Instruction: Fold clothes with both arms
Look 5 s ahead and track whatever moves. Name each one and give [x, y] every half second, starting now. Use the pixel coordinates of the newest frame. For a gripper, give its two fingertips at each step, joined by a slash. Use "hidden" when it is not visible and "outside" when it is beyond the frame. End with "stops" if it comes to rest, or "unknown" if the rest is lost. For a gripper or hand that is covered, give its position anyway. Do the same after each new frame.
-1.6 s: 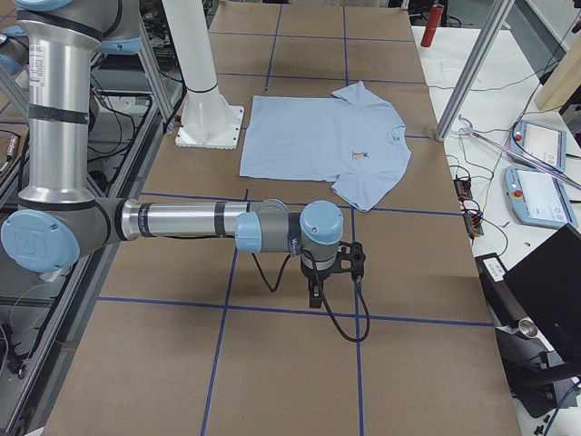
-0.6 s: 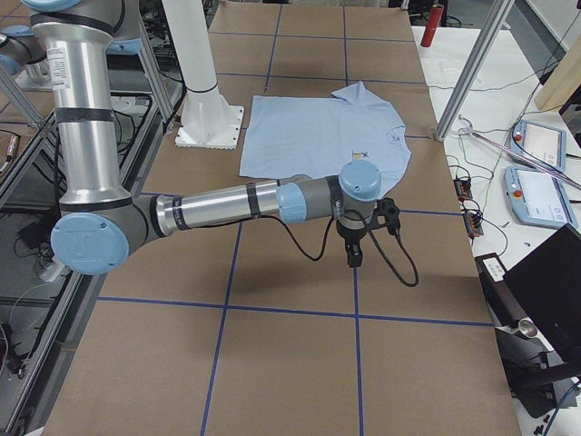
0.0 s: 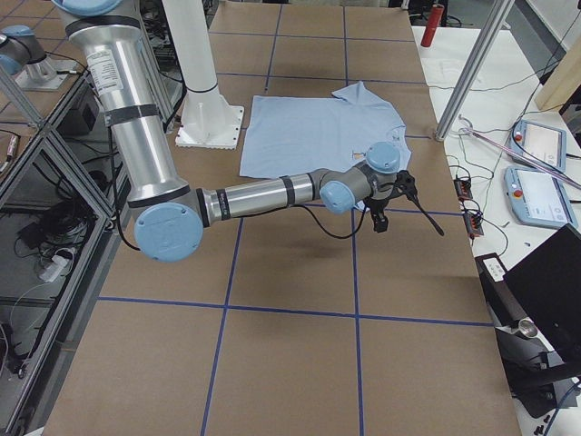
robot's left gripper: outside outside/[358, 1] outside/[358, 3] outside/[357, 3] outside/[357, 3] outside/[357, 3] outside/[358, 3] outside/[357, 2] outside/[358, 2] outside/[360, 1] [367, 12]/[366, 18]
robot's right gripper: [367, 205]/[376, 229] [375, 191]/[382, 211] [369, 194]/[376, 213] [363, 197]/[369, 216] [361, 200]/[366, 217] [363, 208]/[364, 209] [366, 193]/[367, 193] [362, 159]/[362, 160] [377, 150]/[377, 150] [377, 141]/[381, 153] [366, 130]/[368, 146]

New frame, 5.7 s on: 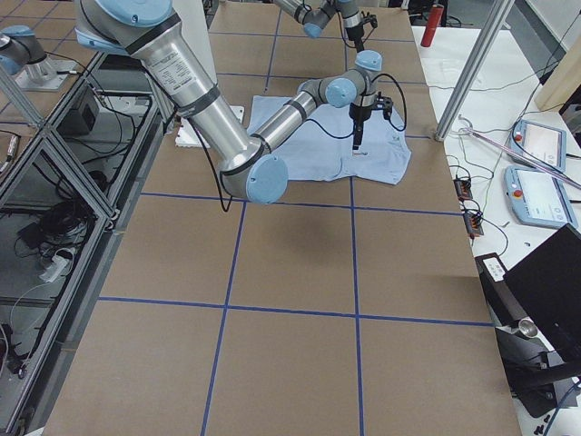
robot's left gripper: [362, 57]/[364, 64] [365, 71]/[367, 78] [360, 78]/[362, 86] [360, 80]/[361, 87] [361, 83]/[361, 87] [362, 85]/[362, 85] [361, 83]/[361, 83] [367, 106]/[367, 106] [379, 109]/[380, 109] [381, 108]/[383, 111] [372, 100]/[375, 108]
robot's right gripper: [355, 133]/[355, 149] [354, 135]/[354, 151] [354, 135]/[354, 151] [354, 135]/[354, 151] [354, 136]/[354, 152] [354, 137]/[354, 153] [353, 139]/[353, 155] [353, 142]/[352, 157] [352, 144]/[351, 160] [349, 147]/[349, 163] [346, 146]/[346, 162]

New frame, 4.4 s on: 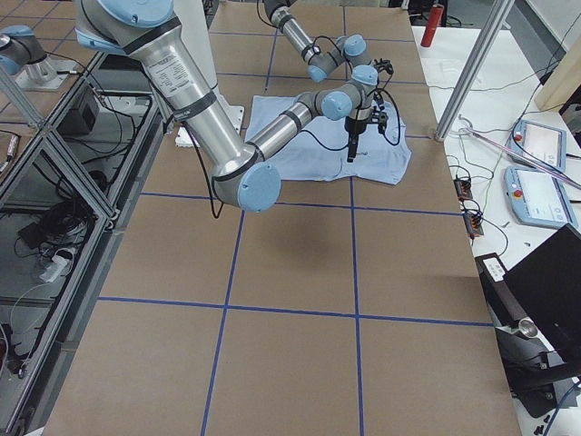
robot's left gripper: [381, 108]/[382, 110] [375, 102]/[379, 110] [356, 82]/[357, 92] [340, 64]/[339, 74] [339, 62]/[338, 71] [338, 62]/[337, 71] [338, 61]/[337, 70] [338, 61]/[337, 70] [337, 61]/[335, 70] [300, 71]/[302, 79] [265, 88]/[269, 96]
robot's right gripper: [350, 146]/[349, 162] [348, 147]/[348, 163] [329, 145]/[326, 162] [282, 144]/[276, 161] [253, 149]/[246, 165] [248, 161]/[241, 176] [248, 167]/[241, 181] [245, 173]/[243, 177] [245, 172]/[245, 172] [246, 162]/[246, 162] [249, 157]/[249, 157]

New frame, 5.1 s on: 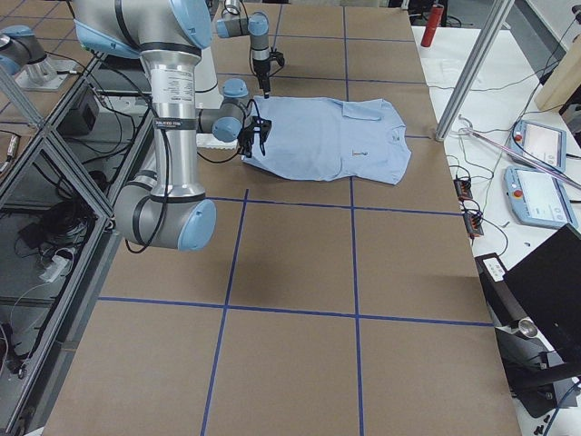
light blue t-shirt: [328, 138] [328, 138] [328, 138] [326, 136] [324, 133] [322, 131] [316, 132] [309, 133] [304, 133] [310, 133] [316, 132]
robot's left gripper: [262, 90]/[267, 99] [255, 92]/[259, 102] [254, 93]/[258, 102] [255, 98]/[257, 101] [255, 97]/[255, 97] [252, 82]/[252, 83] [239, 71]/[239, 72] [226, 66]/[226, 66] [250, 62]/[250, 62] [272, 62]/[272, 62] [295, 63]/[295, 63]
robot's right gripper: [249, 157]/[249, 157] [250, 155]/[250, 156] [251, 155]/[251, 156] [251, 155]/[251, 156] [250, 154]/[250, 155] [242, 145]/[242, 145] [223, 139]/[223, 139] [213, 138]/[213, 138] [241, 133]/[241, 133] [285, 136]/[285, 136] [314, 135]/[314, 136]

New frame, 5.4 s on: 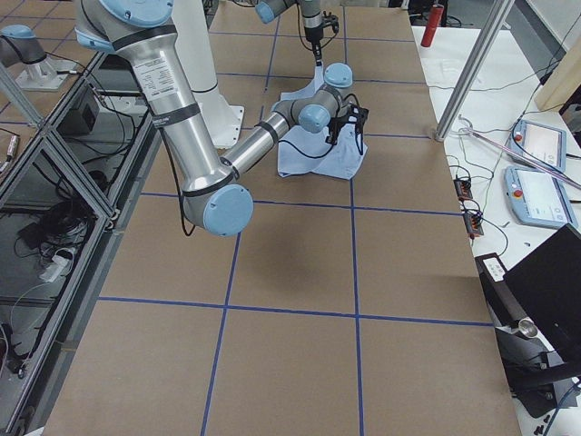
light blue t-shirt: [320, 132] [322, 133] [323, 134] [323, 135] [323, 136] [323, 136] [323, 136] [323, 136] [323, 136] [320, 138] [305, 143]
robot's left gripper: [319, 66]/[319, 66] [337, 80]/[337, 80] [340, 83]/[340, 83] [340, 84]/[340, 85] [340, 82]/[343, 89] [340, 77]/[343, 87] [339, 75]/[343, 85] stops
robot's right gripper: [334, 143]/[333, 144] [349, 151]/[349, 152] [354, 154]/[354, 155] [354, 153]/[354, 154] [357, 148]/[351, 163] [336, 145]/[329, 163] [306, 155]/[300, 173] [297, 161]/[292, 178] [294, 165]/[290, 178] [288, 172]/[288, 172] [272, 170]/[272, 171]

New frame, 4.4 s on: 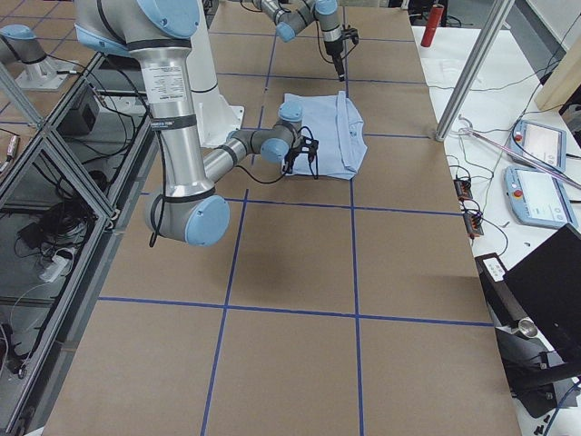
light blue t-shirt: [323, 136] [308, 142] [294, 148] [281, 153] [277, 153] [277, 153] [277, 153] [277, 153] [277, 153] [277, 153] [288, 147]
robot's left gripper: [338, 72]/[342, 82] [339, 72]/[342, 81] [339, 71]/[342, 81] [338, 71]/[342, 81] [335, 72]/[338, 82] [304, 84]/[309, 92] [278, 95]/[286, 105] [270, 100]/[278, 109] [272, 102]/[280, 111] [275, 106]/[277, 108] [283, 103]/[283, 103]
robot's right gripper: [290, 171]/[289, 174] [278, 171]/[278, 171] [249, 171]/[249, 171] [222, 169]/[222, 169] [226, 153]/[222, 164] [268, 121]/[262, 141] [287, 113]/[281, 134] [290, 110]/[285, 131] stops

